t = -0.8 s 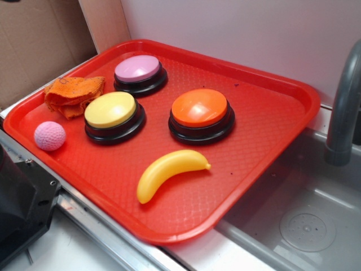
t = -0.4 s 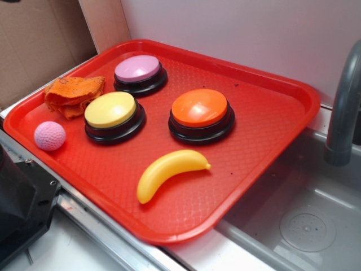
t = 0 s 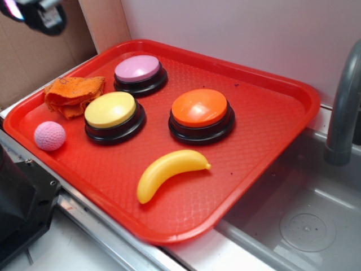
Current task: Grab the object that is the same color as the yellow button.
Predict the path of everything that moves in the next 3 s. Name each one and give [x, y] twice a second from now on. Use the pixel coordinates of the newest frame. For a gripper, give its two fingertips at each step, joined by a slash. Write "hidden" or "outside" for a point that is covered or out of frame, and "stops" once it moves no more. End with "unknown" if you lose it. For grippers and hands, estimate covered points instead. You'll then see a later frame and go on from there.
yellow toy banana: [168, 170] [168, 170] [168, 170] [169, 172] [170, 173] [127, 116] [83, 58]
robot's right gripper: [32, 21]/[58, 30] [109, 72]/[136, 84] [156, 130]/[179, 147] [169, 170]/[192, 193] [170, 172]/[188, 189] [143, 126]/[162, 138] [86, 65]/[105, 72]

